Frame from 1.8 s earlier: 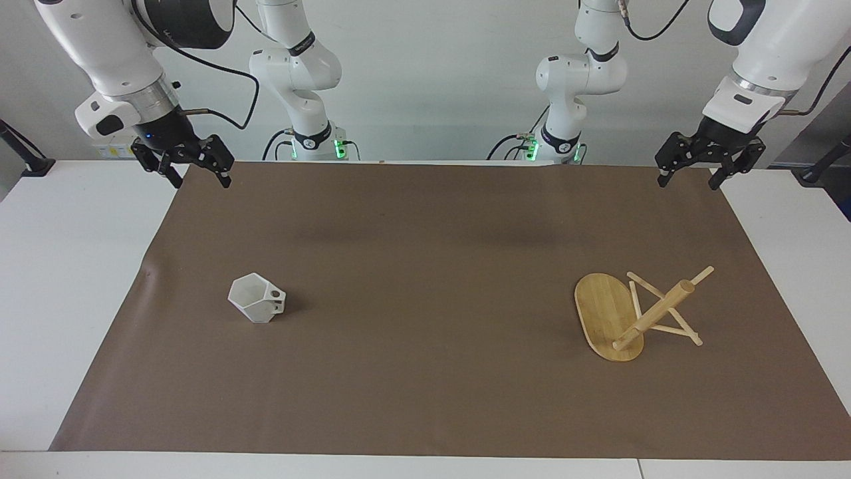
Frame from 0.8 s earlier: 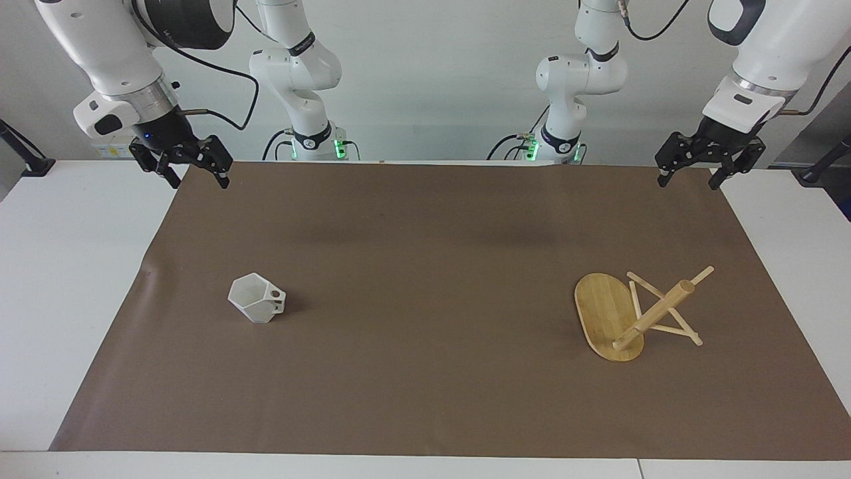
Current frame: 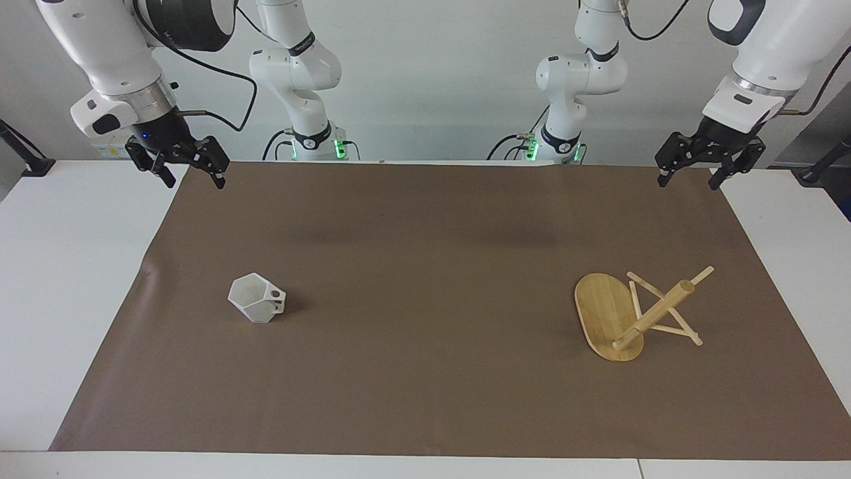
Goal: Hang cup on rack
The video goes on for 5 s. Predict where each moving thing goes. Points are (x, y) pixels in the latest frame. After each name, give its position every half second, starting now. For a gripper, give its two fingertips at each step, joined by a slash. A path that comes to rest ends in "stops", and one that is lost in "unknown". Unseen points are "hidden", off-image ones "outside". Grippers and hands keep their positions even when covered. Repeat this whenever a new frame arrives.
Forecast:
robot's right gripper: (173, 185)/(220, 185) (173, 185)/(220, 185) (173, 185)/(220, 185) (171, 189)/(218, 190) (170, 210)/(216, 211) (175, 239)/(221, 241) (181, 268)/(225, 270) (194, 293)/(235, 296) (200, 299)/(240, 301) (206, 297)/(245, 299) (213, 300)/(242, 299)

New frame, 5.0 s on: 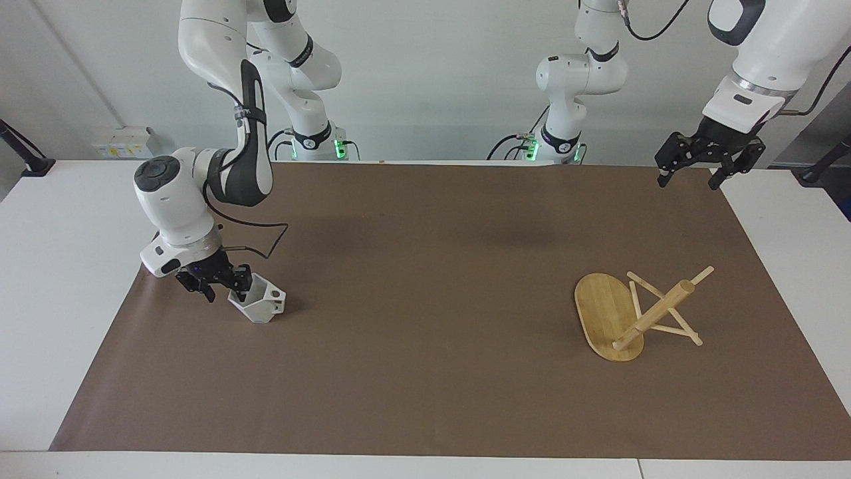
white hexagonal cup: (257, 298) (252, 299) (247, 299) (248, 289) (276, 265) (334, 230) (406, 187) (464, 162) (498, 160) (512, 166) (512, 166)
robot's left gripper: (664, 183)/(712, 185) (664, 183)/(712, 185) (664, 183)/(712, 185) (664, 183)/(712, 185) (661, 182)/(709, 185) (655, 174)/(700, 173) (605, 149)/(645, 141) (565, 153)/(583, 130) (563, 172)/(554, 139) (574, 193)/(559, 156) (567, 207)/(552, 167)
robot's right gripper: (213, 300)/(242, 299) (221, 301)/(233, 301) (223, 301)/(225, 301) (221, 293)/(223, 293) (248, 271)/(250, 271) (310, 235)/(312, 234) (388, 192)/(390, 191) (442, 170)/(444, 169) (471, 168)/(473, 167) (485, 175)/(487, 174) (485, 175)/(487, 174)

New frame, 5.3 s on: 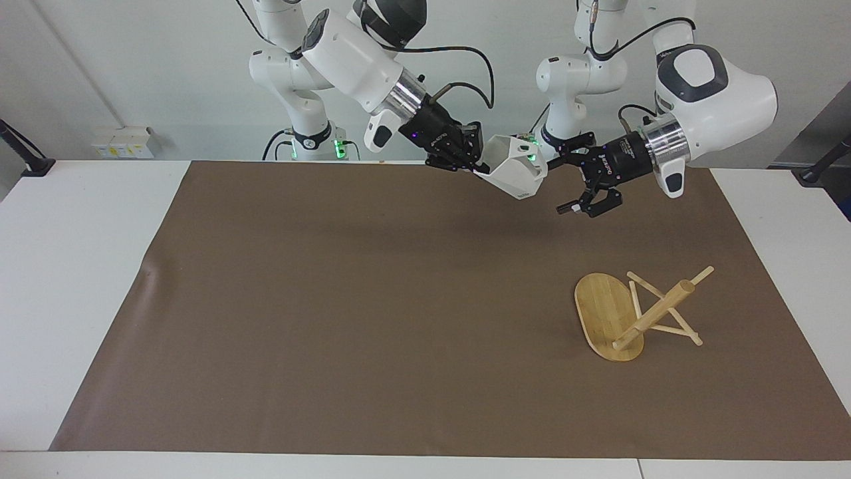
white hexagonal cup: (512, 166) (511, 168) (512, 167) (511, 167) (513, 168) (515, 170) (520, 177) (535, 200) (552, 226) (567, 244) (582, 255)
robot's left gripper: (558, 210)/(543, 171) (532, 207)/(521, 167) (524, 205)/(514, 166) (515, 199)/(509, 169) (516, 199)/(510, 169) (519, 201)/(513, 171) (524, 206)/(517, 176) (544, 220)/(535, 190) (570, 246)/(550, 220) (583, 254)/(560, 230) (597, 262)/(571, 240)
robot's right gripper: (485, 175)/(487, 174) (484, 176)/(486, 175) (485, 175)/(487, 174) (483, 177)/(485, 176) (483, 176)/(487, 175) (472, 180)/(496, 167) (463, 180)/(499, 161) (440, 196)/(478, 177) (359, 233)/(401, 219) (260, 253)/(304, 240) (206, 250)/(250, 240)

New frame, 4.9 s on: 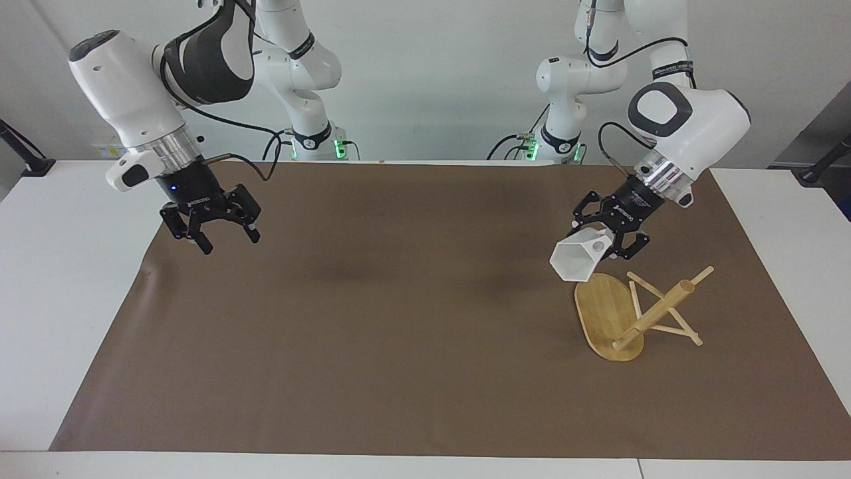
white hexagonal cup: (581, 254) (588, 258) (594, 266) (596, 271) (601, 276) (607, 279) (611, 282) (615, 286) (621, 289) stops
robot's left gripper: (596, 262)/(570, 240) (604, 265)/(576, 244) (609, 272)/(581, 252) (608, 275)/(579, 257) (611, 279)/(582, 262) (617, 281)/(588, 265) (620, 284)/(590, 269) (623, 287)/(593, 272) (626, 288)/(596, 275) stops
robot's right gripper: (211, 251)/(255, 241) (169, 243)/(218, 238) (155, 226)/(207, 223) (155, 209)/(207, 206) (153, 195)/(206, 191) (152, 189)/(206, 185) (154, 188)/(208, 184) (157, 184)/(208, 183) stops

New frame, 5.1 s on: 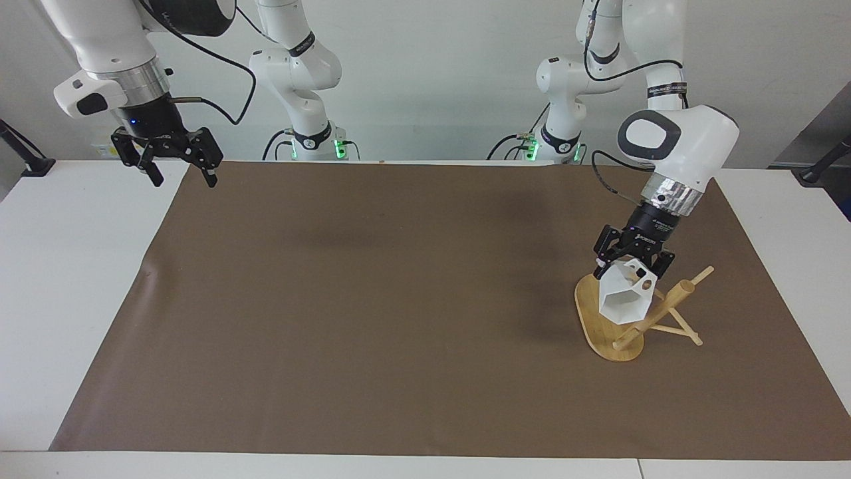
white hexagonal cup: (626, 291) (633, 308) stops
robot's left gripper: (629, 290)/(600, 279) (639, 289)/(602, 275) (643, 284)/(604, 268) (660, 260)/(617, 244) (684, 244)/(638, 223) (690, 240)/(657, 211) (683, 224)/(683, 199) (665, 207)/(697, 196) (647, 176)/(692, 174) (647, 169)/(695, 170) (643, 177)/(691, 178)

